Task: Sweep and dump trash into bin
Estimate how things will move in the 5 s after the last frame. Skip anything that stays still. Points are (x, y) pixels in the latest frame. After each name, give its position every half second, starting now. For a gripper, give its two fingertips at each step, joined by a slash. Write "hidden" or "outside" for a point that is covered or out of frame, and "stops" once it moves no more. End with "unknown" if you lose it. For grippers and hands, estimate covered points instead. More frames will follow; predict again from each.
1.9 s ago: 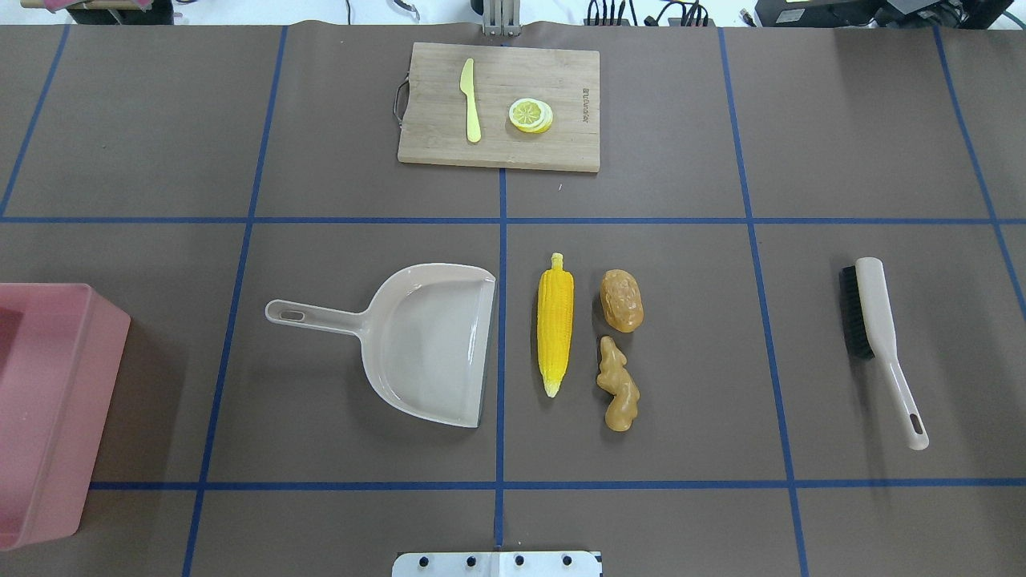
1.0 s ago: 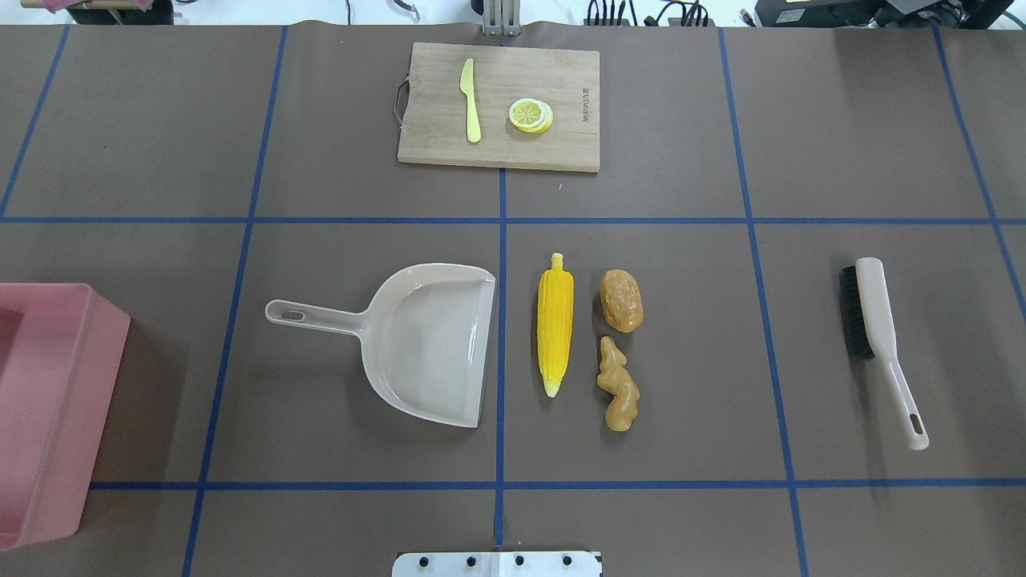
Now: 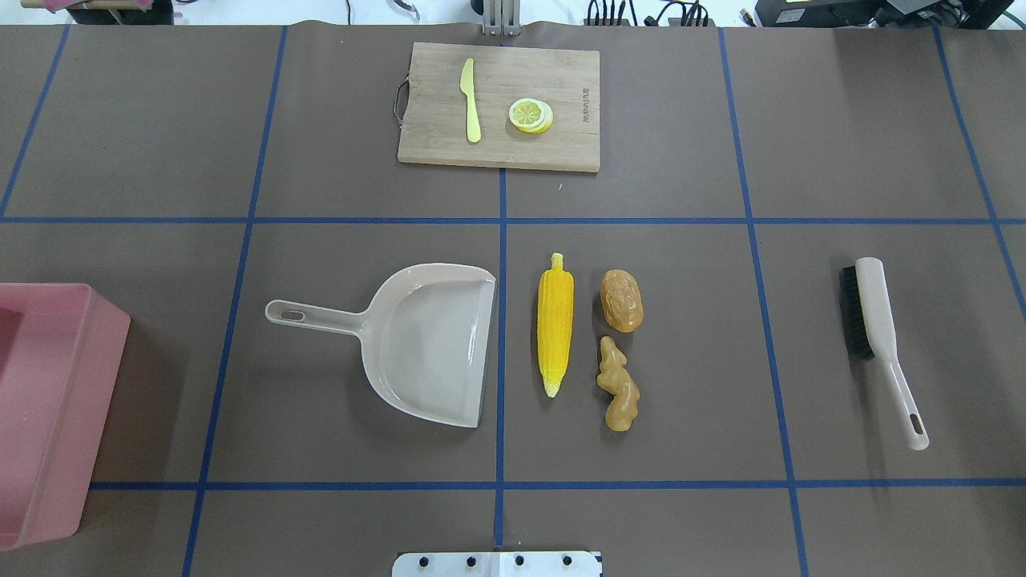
white brush with black bristles: (878, 338) (878, 338) (878, 338) (878, 338) (878, 338) (878, 338) (884, 339) (886, 337) (890, 324) (899, 270) (860, 261)
robot's left gripper: outside outside outside outside outside (82, 192)/(140, 230) (193, 260)/(232, 320) (266, 242)/(286, 304) (329, 295)/(336, 357) stops
robot's right gripper: outside outside (1001, 315)/outside (911, 358)/(977, 366) (881, 396)/(945, 402) (880, 414)/(940, 419) (893, 422)/(917, 424) (890, 420)/(909, 422) (898, 388)/(918, 391) (897, 352)/(916, 355) (879, 340)/(897, 342)

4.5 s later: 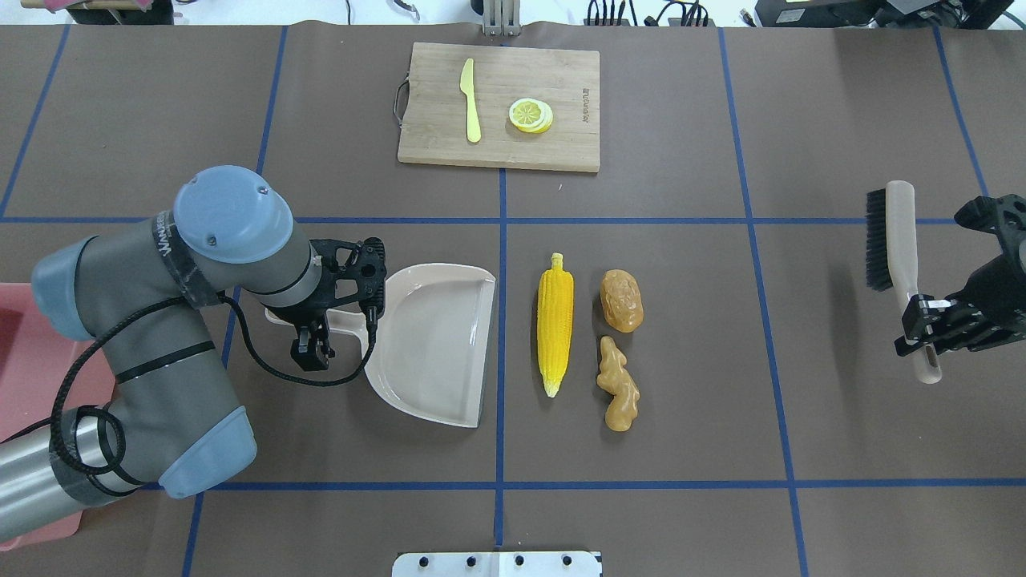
white dustpan: (414, 340) (414, 340) (414, 340) (414, 340) (403, 325) (418, 305) (450, 312) (453, 319) (456, 326) stops
white brush with black bristles: (899, 268) (858, 261) (817, 254) (776, 247) (741, 295) (752, 316) (752, 319) (718, 341) (682, 364) (638, 365) (593, 360)
yellow corn cob: (555, 325) (555, 325) (555, 325) (555, 325) (555, 325) (555, 325) (555, 325) (555, 325) (555, 325) (544, 325) (527, 326)
brown potato: (620, 300) (620, 300) (620, 300) (620, 300) (620, 300) (620, 300) (620, 300) (620, 300) (619, 300) (591, 294) (557, 286)
ginger root: (617, 385) (617, 385) (617, 385) (617, 385) (617, 385) (617, 385) (617, 385) (617, 385) (617, 385) (594, 392) (566, 400)
robot's left gripper: (333, 294)/(330, 356) (331, 294)/(328, 354) (318, 301)/(314, 359) (319, 321)/(317, 351) (309, 334)/(309, 334) (322, 312)/(322, 312) (355, 316)/(355, 316) (362, 319)/(362, 319) (362, 323)/(362, 323) (364, 330)/(364, 331) (364, 331)/(364, 332)
robot's right gripper: (897, 352)/(916, 355) (877, 338)/(894, 341) (807, 328)/(823, 328) (794, 346)/(809, 347) (759, 381)/(774, 383) (766, 403)/(780, 405) (760, 405)/(772, 408) (709, 432)/(722, 435) (689, 451)/(703, 454) (653, 450)/(666, 453) (584, 443)/(599, 446)

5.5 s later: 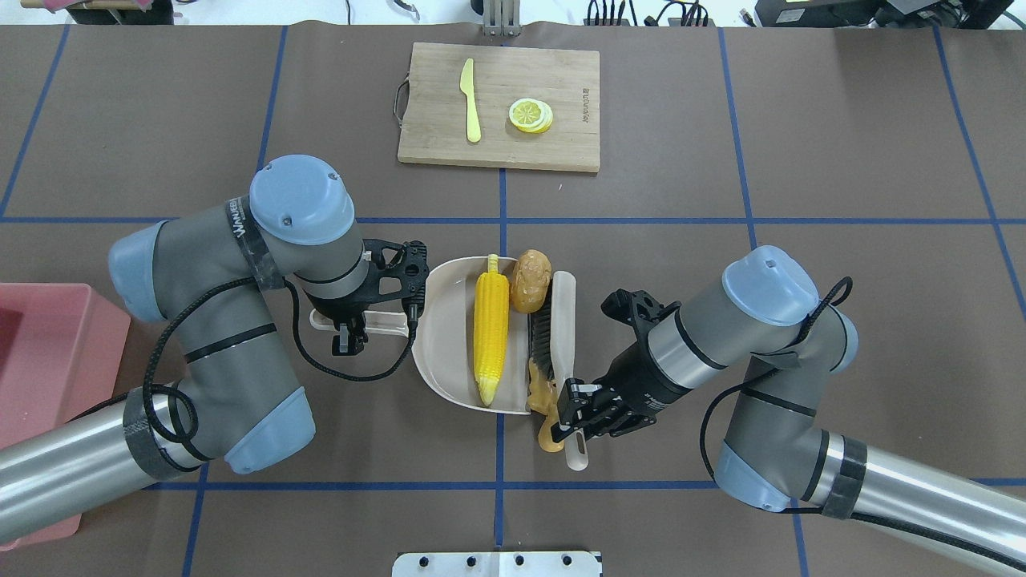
white dustpan: (457, 333) (455, 333) (455, 333) (455, 333) (452, 337) (449, 339) (446, 340) stops
white brush with black bristles: (559, 356) (522, 359) (519, 367) (537, 345) (561, 325) (585, 303) (608, 341) (620, 426) (614, 497) (613, 513) (607, 520)
yellow corn cob: (491, 329) (473, 332) (472, 332) (475, 332) (473, 335) (469, 337) (467, 338) stops
brown potato: (531, 280) (505, 278) (505, 279) (509, 276) (508, 278) (505, 280) (503, 280) (502, 281) (509, 284) (535, 289) (556, 294)
robot's left gripper: (363, 331)/(363, 332) (362, 333)/(362, 333) (361, 333)/(361, 333) (362, 334)/(362, 334) (360, 335)/(360, 336) (356, 338)/(356, 338) (355, 337)/(354, 338) (352, 339)/(352, 339) stops
robot's right gripper: (535, 437)/(551, 441) (503, 444)/(520, 447) (501, 455)/(518, 458) (520, 430)/(537, 434) (542, 409)/(559, 415) (572, 380)/(589, 386) (600, 413)/(616, 419) (620, 528)/(640, 534) outside outside outside

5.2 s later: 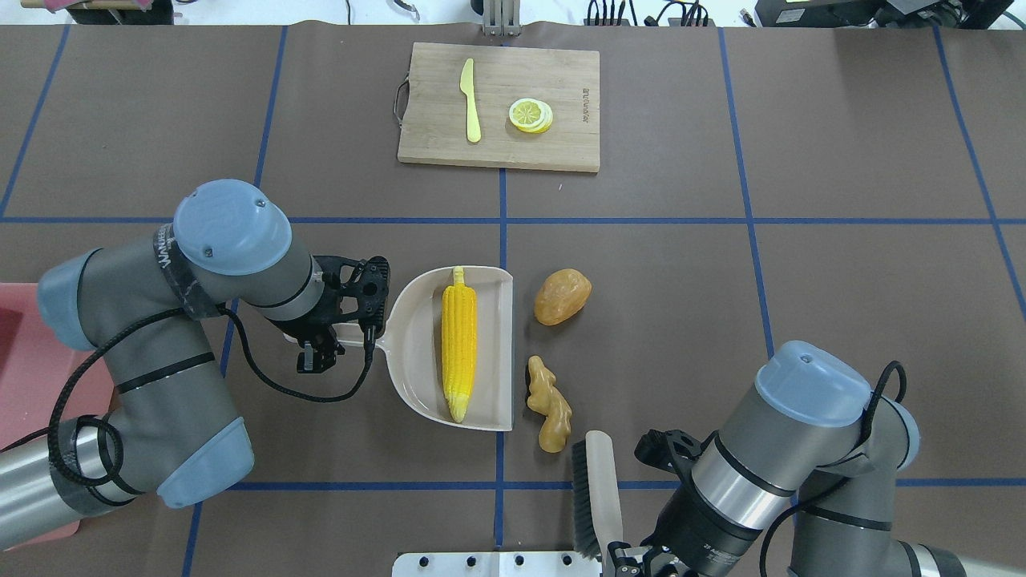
white dustpan: (436, 348) (440, 362) (447, 382) (445, 389) (444, 389) (444, 389) (439, 392) (434, 393) (420, 375) (411, 348) (412, 334)
white brush with black bristles: (601, 518) (581, 503) (565, 484) (529, 463) (516, 452) (504, 443) (510, 436) (543, 430) (571, 378) (619, 316) (640, 297)
yellow corn cob: (459, 343) (463, 359) (471, 379) (468, 387) (467, 388) (467, 388) (463, 389) (458, 389) (443, 371) (433, 345) (431, 333)
brown potato: (561, 297) (555, 294) (536, 277) stops
ginger root: (548, 404) (542, 397) (532, 383) (512, 360) (503, 340) (507, 321) (516, 317) (519, 327) (505, 317) (490, 298) (483, 288)
robot's left gripper: (342, 343)/(342, 343) (351, 363)/(351, 364) (356, 376)/(355, 376) (351, 378)/(351, 378) (350, 378)/(350, 379) (350, 379)/(350, 380) (348, 380)/(347, 381) (339, 382)/(339, 383) (325, 366)/(325, 367) (315, 349)/(315, 350) (317, 346)/(317, 346)
robot's right gripper: outside outside outside (519, 566)/(539, 570) (501, 549)/(521, 553) (486, 536)/(507, 540) (492, 529)/(513, 533) (520, 527)/(542, 532) (560, 470)/(581, 476) (629, 396)/(647, 398) (653, 388)/(670, 388)

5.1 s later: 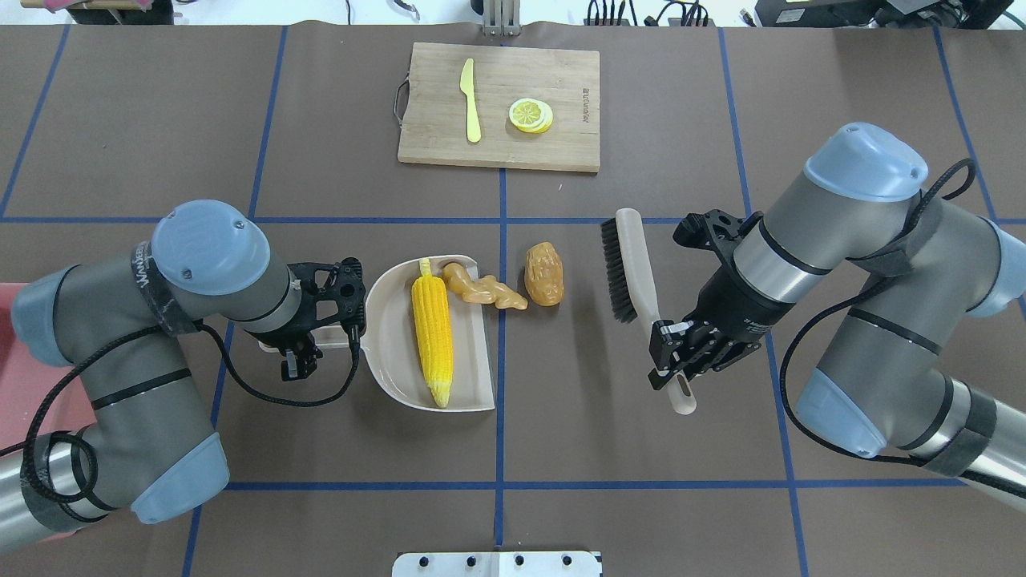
white dustpan: (412, 333) (421, 317) (430, 312) (431, 309) (431, 309) (430, 306) (428, 305) (431, 302) (448, 291) (458, 279) (473, 258)
white brush with black bristles: (641, 297) (622, 324) (600, 331) (574, 319) (549, 326) (523, 345) (507, 349) (505, 342) (526, 316) (570, 287) (663, 250)
yellow corn cob: (431, 332) (440, 314) (446, 310) (447, 308) (446, 308) (421, 308) (418, 308) (424, 306) (442, 296) (454, 286) (468, 268)
brown potato: (543, 274) (543, 274) (538, 273) (521, 271) (505, 274) (474, 287) (462, 288) (459, 288) (472, 275) (485, 261) (498, 239)
ginger root: (483, 287) (484, 275) (487, 273) (483, 276) (472, 280) (438, 280) (428, 280) (428, 279) (437, 272) (446, 260) (458, 241)
robot's left gripper: (317, 344)/(317, 345) (326, 333)/(326, 334) (334, 329)/(335, 329) (335, 327)/(335, 328) (335, 326)/(335, 327) (334, 323)/(334, 323) (334, 322)/(334, 323) (344, 318)/(344, 318) (358, 313)/(359, 313) (369, 308)/(369, 308) (387, 299)/(388, 300)
robot's right gripper: (652, 390)/(669, 390) (640, 411)/(657, 409) (619, 416)/(635, 414) (588, 403)/(604, 401) (561, 411)/(578, 408) (532, 436)/(550, 432) (507, 439)/(524, 435) (516, 429)/(534, 426) (542, 402)/(560, 399) (570, 374)/(589, 373) (663, 341)/(683, 342)

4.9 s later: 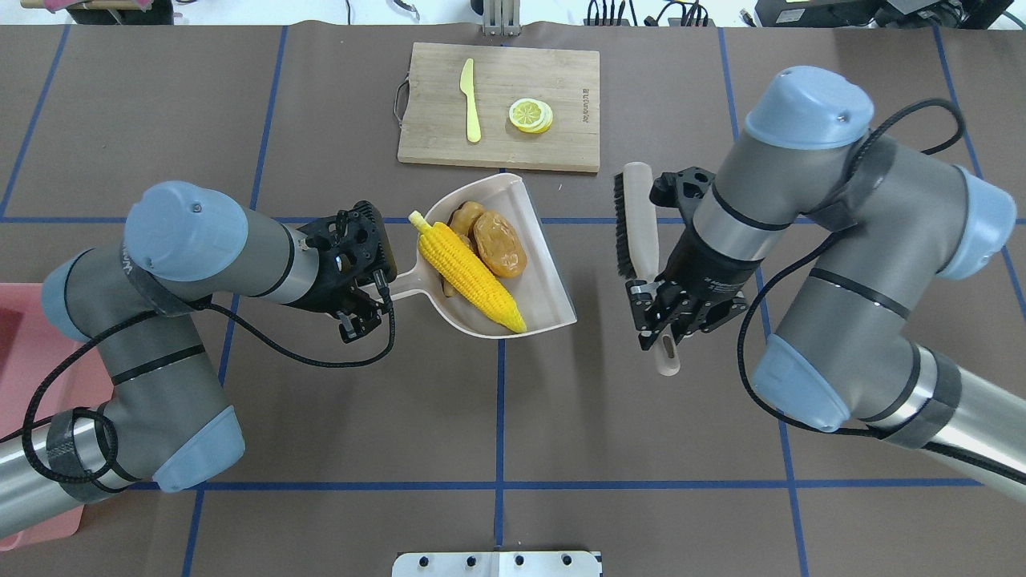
white dustpan: (473, 263) (476, 231) (414, 177) (341, 153) (165, 157) (53, 167) (16, 190) (5, 192) hidden hidden hidden
white brush with black bristles: (643, 253) (782, 233) (871, 232) (893, 228) (955, 265) (963, 262) (949, 248) (939, 250) (937, 260) stops
yellow corn cob: (468, 272) (467, 243) (401, 192) (328, 167) (145, 177) (33, 196) (10, 205) hidden hidden hidden hidden
brown potato: (499, 244) (494, 210) (428, 155) (355, 127) (174, 132) (38, 148) (2, 167) hidden hidden hidden hidden
ginger root: (459, 245) (454, 216) (389, 166) (320, 143) (141, 154) (16, 183) hidden hidden hidden hidden hidden
robot's left gripper: (385, 301)/(385, 301) (390, 289)/(390, 289) (322, 249)/(322, 249) (190, 234)/(191, 234) (47, 262)/(47, 263) outside outside outside outside outside outside
robot's right gripper: (647, 346)/(667, 346) (778, 323)/(798, 326) (887, 318)/(906, 317) (943, 323)/(962, 320) (990, 351)/(1008, 349) (984, 342)/(1002, 341) (966, 328)/(983, 327) (957, 328)/(973, 327) (952, 331)/(970, 330) (947, 333)/(973, 331) (942, 315)/(998, 311)

